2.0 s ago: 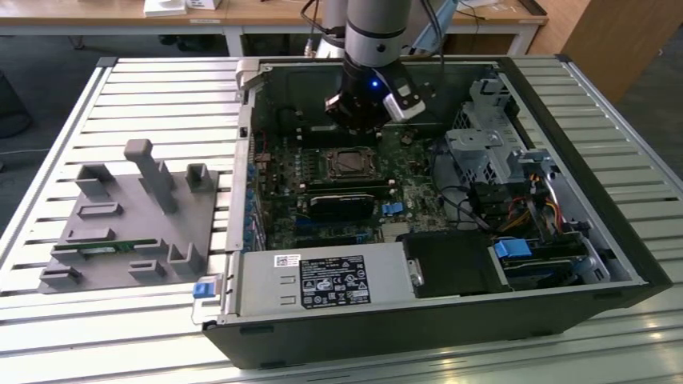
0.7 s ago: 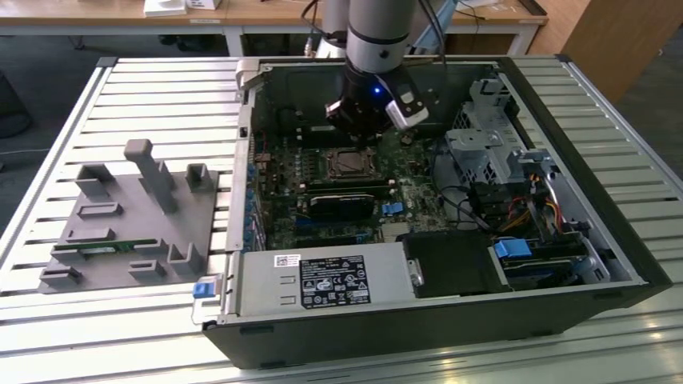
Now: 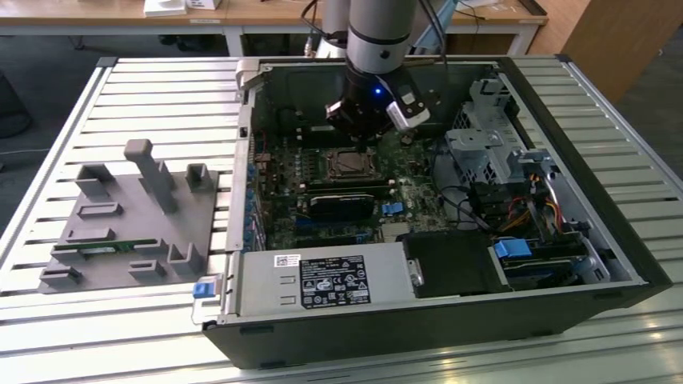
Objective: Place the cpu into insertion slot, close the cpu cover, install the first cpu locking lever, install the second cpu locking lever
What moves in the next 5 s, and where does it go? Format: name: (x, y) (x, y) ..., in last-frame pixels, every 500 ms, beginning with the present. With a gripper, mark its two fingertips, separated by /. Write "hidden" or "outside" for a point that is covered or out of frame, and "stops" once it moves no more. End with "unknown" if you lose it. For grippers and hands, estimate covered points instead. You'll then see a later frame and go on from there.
gripper: (360, 155)/(359, 155) (360, 153)/(360, 153) (361, 156)/(360, 156) (361, 160)/(360, 160) (360, 159)/(359, 159) (361, 164)/(360, 164) (361, 167)/(361, 167) (362, 171)/(362, 171) (362, 176)/(362, 176) (354, 177)/(354, 177) (346, 179)/(345, 179)

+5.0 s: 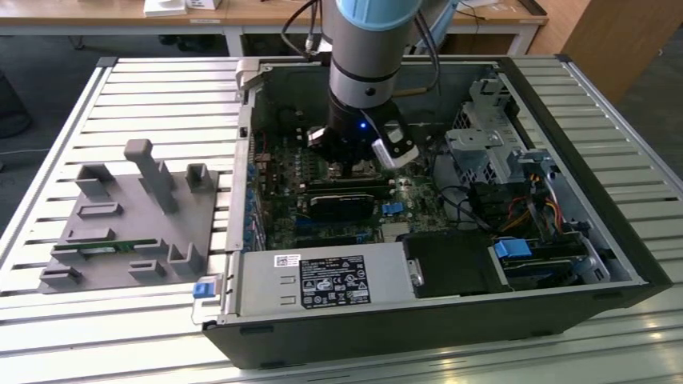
gripper: (346, 179)/(345, 179) (344, 179)/(344, 179) (341, 178)/(340, 178) (338, 179)/(337, 179) (336, 183)/(336, 183) (336, 184)/(336, 184) (334, 184)/(333, 184) stops

